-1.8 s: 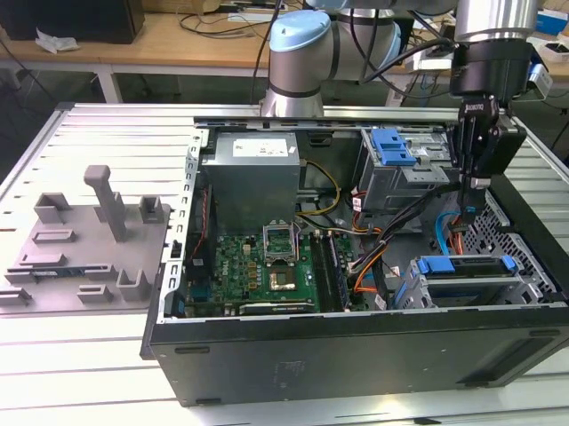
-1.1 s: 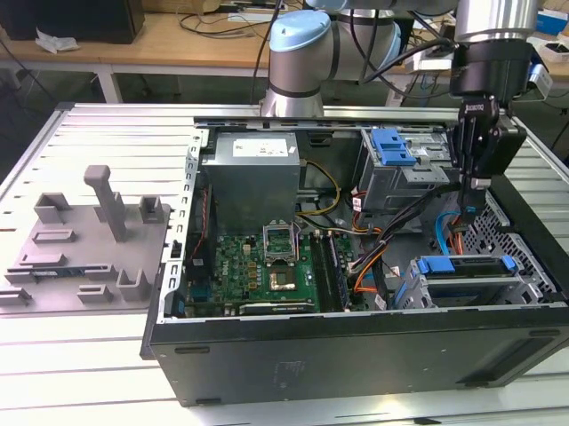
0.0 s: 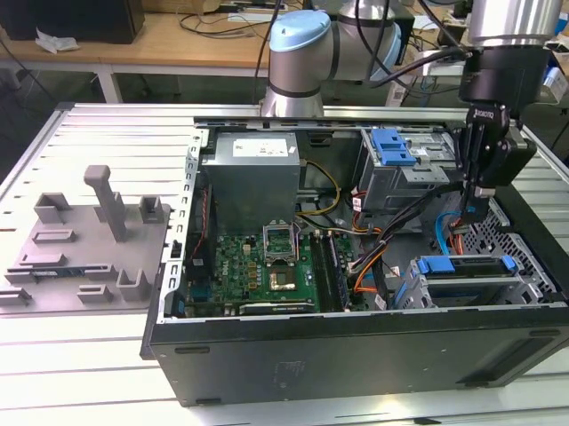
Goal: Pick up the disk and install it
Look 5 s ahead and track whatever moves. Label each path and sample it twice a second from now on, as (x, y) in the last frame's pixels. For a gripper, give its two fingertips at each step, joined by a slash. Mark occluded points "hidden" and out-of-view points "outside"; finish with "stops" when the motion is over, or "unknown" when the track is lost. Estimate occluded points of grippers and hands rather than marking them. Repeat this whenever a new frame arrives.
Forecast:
black power connector with colored wires: (461, 228) (464, 229) (468, 231) (472, 233) (472, 234) (471, 234) (469, 232) stops
gripper: (474, 211)/(476, 213) (475, 214)/(478, 216) (478, 219)/(481, 222) (480, 224)/(483, 227) (481, 229)/(483, 233) (481, 231)/(483, 235) (477, 225)/(480, 228) (476, 219)/(479, 223) (479, 223)/(482, 227) (480, 222)/(483, 226) (478, 217)/(480, 222)

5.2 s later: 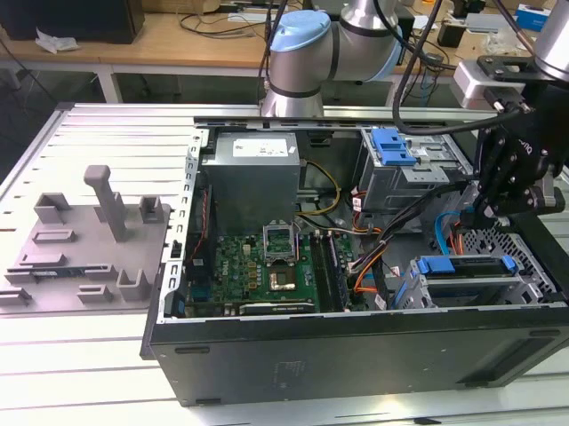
black power connector with colored wires: (465, 229) (465, 230) (466, 231) (466, 231) (470, 233) (477, 236) (480, 238) (482, 240) stops
gripper: (478, 217)/(481, 222) (480, 219)/(482, 223) (482, 221)/(485, 225) (483, 221)/(485, 226) (483, 222)/(486, 227) (487, 227)/(490, 231) (491, 231)/(494, 236) (493, 233)/(495, 238) stops

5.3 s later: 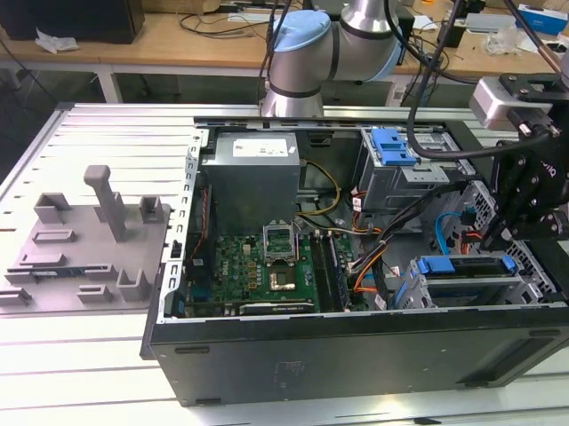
black power connector with colored wires: (485, 244) (486, 247) (486, 250) (485, 251) (485, 252) (484, 252) stops
gripper: (494, 238)/(496, 243) (494, 241)/(497, 246) (495, 244)/(497, 249) (494, 245)/(497, 250) (494, 246)/(496, 251) (494, 246)/(496, 251) (493, 247)/(496, 252) stops

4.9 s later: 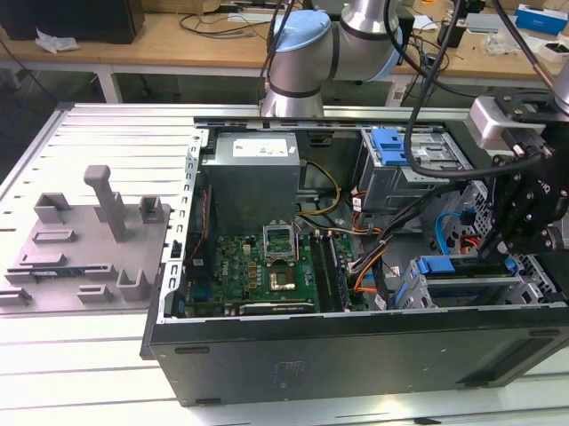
black power connector with colored wires: (482, 256) (482, 256) (482, 256) (484, 253) (486, 250) (486, 248) (486, 245) (486, 244) (486, 246) stops
gripper: (491, 251)/(493, 256) (490, 252)/(492, 257) (490, 252)/(492, 257) (491, 251)/(494, 256) (496, 244)/(498, 249) (496, 240)/(499, 245) (495, 238)/(498, 242) (495, 238)/(498, 243) (496, 240)/(499, 245) stops

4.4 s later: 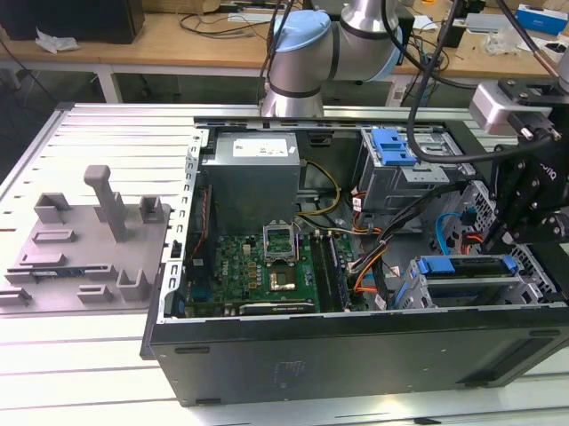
gripper: (495, 242)/(498, 247) (494, 244)/(497, 248) (493, 246)/(495, 250) (492, 248)/(494, 252) (491, 249)/(494, 253) (490, 250)/(493, 255) (489, 251)/(491, 256) (488, 252)/(490, 257) (491, 241)/(498, 254) (494, 235)/(502, 250) (494, 235)/(502, 249)

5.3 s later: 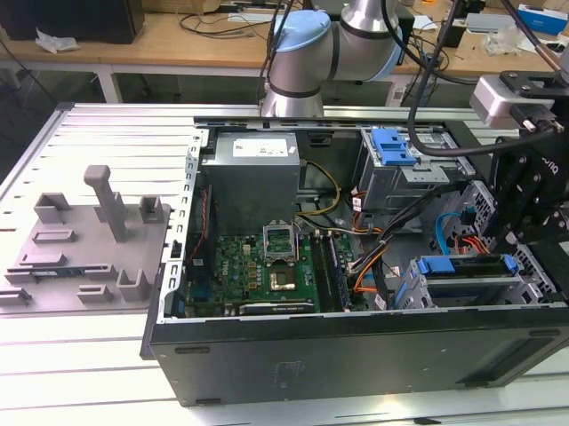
gripper: (494, 233)/(501, 248) (493, 233)/(501, 248) (493, 232)/(501, 247) (490, 221)/(499, 234) (494, 219)/(504, 230) (493, 210)/(503, 219) (479, 205)/(489, 213) (475, 208)/(485, 216) (470, 212)/(479, 220) (465, 212)/(474, 220) (463, 212)/(471, 219)

